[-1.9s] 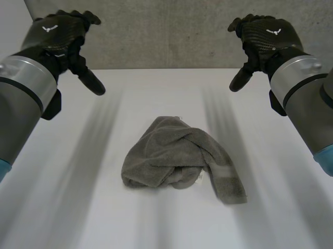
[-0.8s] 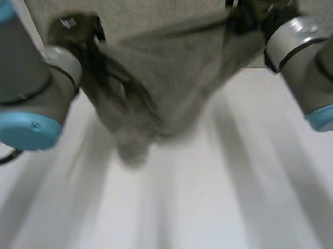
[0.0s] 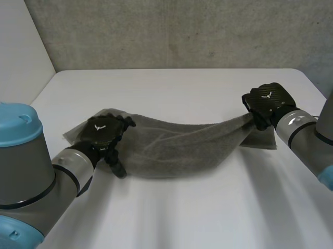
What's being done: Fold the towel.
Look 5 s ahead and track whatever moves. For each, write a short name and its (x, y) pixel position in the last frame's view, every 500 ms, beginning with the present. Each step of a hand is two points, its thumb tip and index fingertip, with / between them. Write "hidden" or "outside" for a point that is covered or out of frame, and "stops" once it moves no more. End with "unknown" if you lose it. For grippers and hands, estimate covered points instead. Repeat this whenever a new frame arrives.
gray towel: (169, 145) (172, 146) (173, 146) (173, 146) (173, 144) (173, 144) (174, 142) (182, 141) (200, 157) (196, 157) (193, 156)
left robot hand: (123, 175)/(134, 125) (116, 182)/(130, 133) (114, 183)/(131, 136) (115, 182)/(134, 139) (118, 183)/(137, 142) (120, 176)/(134, 148) (120, 162)/(133, 142) (119, 140)/(131, 121) (127, 150)/(138, 131) (125, 149)/(135, 130) (124, 147)/(132, 130)
right robot hand: (260, 127)/(248, 110) (272, 136)/(257, 101) (242, 167)/(224, 131) (220, 173)/(203, 147) (221, 152)/(210, 136) (221, 148)/(211, 135) (221, 148)/(211, 135) (229, 122)/(216, 111) (244, 127)/(232, 120) (241, 151)/(229, 137) (239, 176)/(226, 153)

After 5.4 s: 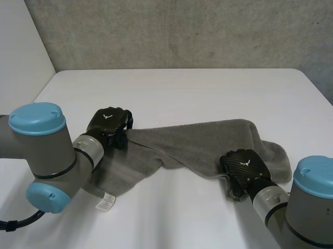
gray towel: (190, 156) (189, 155) (188, 154) (182, 106) (178, 110) (174, 114) (175, 125) (178, 129) (180, 107) (179, 83) (176, 94)
left robot hand: (123, 146)/(129, 129) (122, 148)/(129, 130) (121, 148)/(127, 131) (99, 93)/(109, 66) (102, 110)/(113, 87) (105, 127)/(116, 107) (108, 155)/(123, 129) (108, 167)/(124, 137) (82, 121)/(97, 87) (51, 69)/(67, 30) (69, 95)/(83, 61)
right robot hand: (237, 195)/(224, 167) (244, 191)/(229, 160) (252, 186)/(241, 163) (307, 77)/(289, 47) (283, 94)/(263, 68) (258, 110)/(237, 89) (249, 143)/(231, 125) (257, 151)/(243, 134) (286, 98)/(274, 81) (313, 43)/(301, 25) (289, 77)/(274, 57)

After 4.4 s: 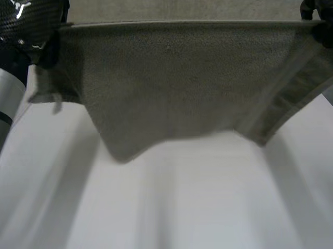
gray towel: (180, 80) (177, 92) (174, 103) (172, 109) (170, 111) (172, 131) (182, 139) (180, 126) (179, 129) stops
left robot hand: (48, 63)/(63, 23) (66, 90)/(80, 55) (83, 117)/(96, 86) (86, 135)/(98, 107) (79, 147)/(91, 121) (69, 156)/(87, 124) (79, 147)/(97, 121) (100, 113)/(113, 91) (102, 112)/(121, 75) (99, 115)/(111, 76) (109, 121)/(117, 79)
right robot hand: (318, 36)/(306, 18) (294, 70)/(280, 50) (269, 105)/(253, 82) (260, 127)/(245, 103) (262, 142)/(248, 118) (284, 148)/(263, 124) (284, 135)/(265, 115) (259, 108)/(246, 88) (257, 107)/(237, 78) (262, 106)/(242, 79) (263, 120)/(244, 85)

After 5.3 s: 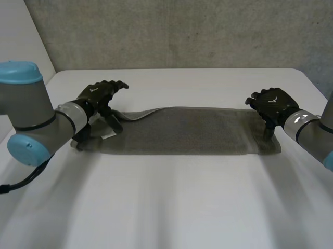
gray towel: (178, 131) (178, 131) (194, 133) (198, 135) (175, 135) (175, 135) (174, 136) (174, 138) (192, 153) (179, 162) (175, 162)
left robot hand: (120, 130)/(127, 87) (99, 139)/(106, 96) (99, 141)/(106, 97) (101, 135)/(108, 90) (116, 134)/(125, 88) (142, 136)/(153, 92) (159, 140)/(170, 97) (137, 148)/(141, 107) (134, 159)/(139, 110) (129, 143)/(131, 92) (136, 140)/(138, 87)
right robot hand: (267, 138)/(247, 102) (265, 156)/(252, 131) (295, 142)/(285, 125) (246, 127)/(230, 106) (159, 151)/(140, 125) (196, 155)/(180, 127) (226, 158)/(213, 130) (227, 159)/(214, 136) (255, 158)/(235, 134) (195, 154)/(170, 121) (177, 163)/(151, 115)

